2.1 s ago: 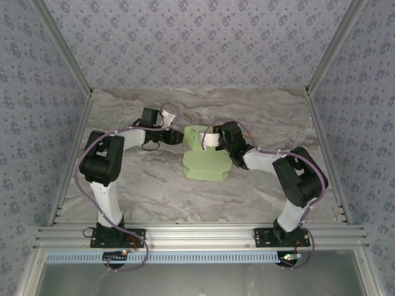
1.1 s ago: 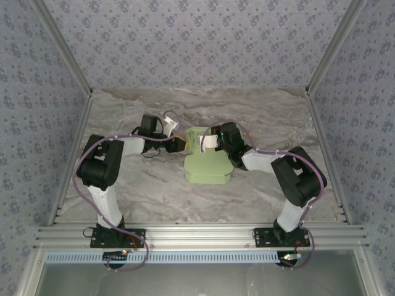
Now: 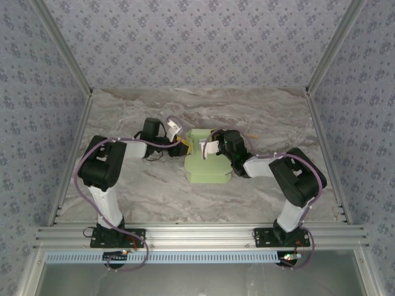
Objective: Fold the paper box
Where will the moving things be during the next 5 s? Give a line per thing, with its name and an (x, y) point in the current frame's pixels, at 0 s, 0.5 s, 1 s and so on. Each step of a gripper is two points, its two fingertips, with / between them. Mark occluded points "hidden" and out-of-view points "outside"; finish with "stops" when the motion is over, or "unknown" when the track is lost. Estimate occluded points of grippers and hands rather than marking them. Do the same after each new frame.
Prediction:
robot's left gripper: (187, 144)/(191, 148) (188, 142)/(193, 146) (189, 141)/(194, 144) (189, 139)/(195, 143) (189, 137)/(195, 140) (188, 136)/(193, 138) (186, 135)/(192, 137) (187, 139)/(195, 143) (187, 142)/(193, 145) (188, 139)/(192, 141) (187, 138)/(190, 139)

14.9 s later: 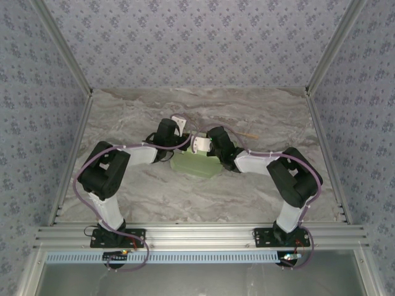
light green paper box: (200, 153) (198, 152) (196, 152) (193, 151) stops
robot's left gripper: (187, 137)/(191, 137) (188, 137)/(190, 137) (186, 138)/(188, 139) (178, 134)/(180, 135) (174, 134)/(176, 134) stops
robot's right gripper: (208, 136)/(208, 136) (208, 135)/(208, 135) (206, 138)/(207, 132) (203, 141)/(210, 129) (208, 130)/(222, 124) (204, 136)/(215, 133) (195, 132)/(205, 132) (201, 140)/(213, 138) (207, 155)/(220, 156) (209, 147)/(220, 151) (207, 145)/(217, 150)

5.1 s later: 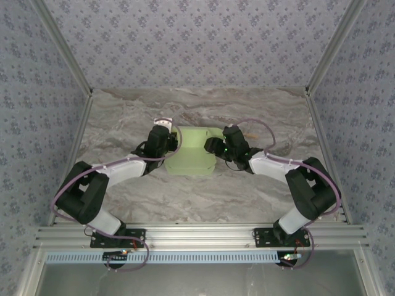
robot's right gripper: (207, 144)/(216, 149) (203, 144)/(211, 147) (198, 148)/(205, 149) (197, 151)/(203, 152) (205, 144)/(213, 145) (234, 137)/(243, 137) (232, 144)/(239, 145) (217, 144)/(222, 144) (211, 142)/(216, 141) (207, 141)/(211, 140) (206, 142)/(211, 139)

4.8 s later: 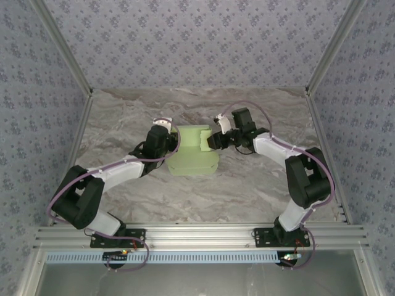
robot's left gripper: (172, 133)/(175, 133) (172, 133)/(174, 133) (172, 133)/(175, 133) (173, 134)/(175, 134) (174, 135)/(177, 135) (173, 136)/(176, 136) (169, 137)/(172, 137) (171, 142)/(173, 143) (172, 149)/(177, 151) (177, 132)/(185, 135) (143, 133)/(154, 133)
robot's right gripper: (207, 142)/(211, 140) (206, 141)/(210, 139) (207, 137)/(210, 136) (209, 134)/(213, 134) (211, 135)/(216, 134) (200, 137)/(214, 134) (210, 136)/(224, 132) (216, 141)/(229, 138) (217, 147)/(230, 144) (219, 147)/(233, 144) (218, 142)/(231, 141)

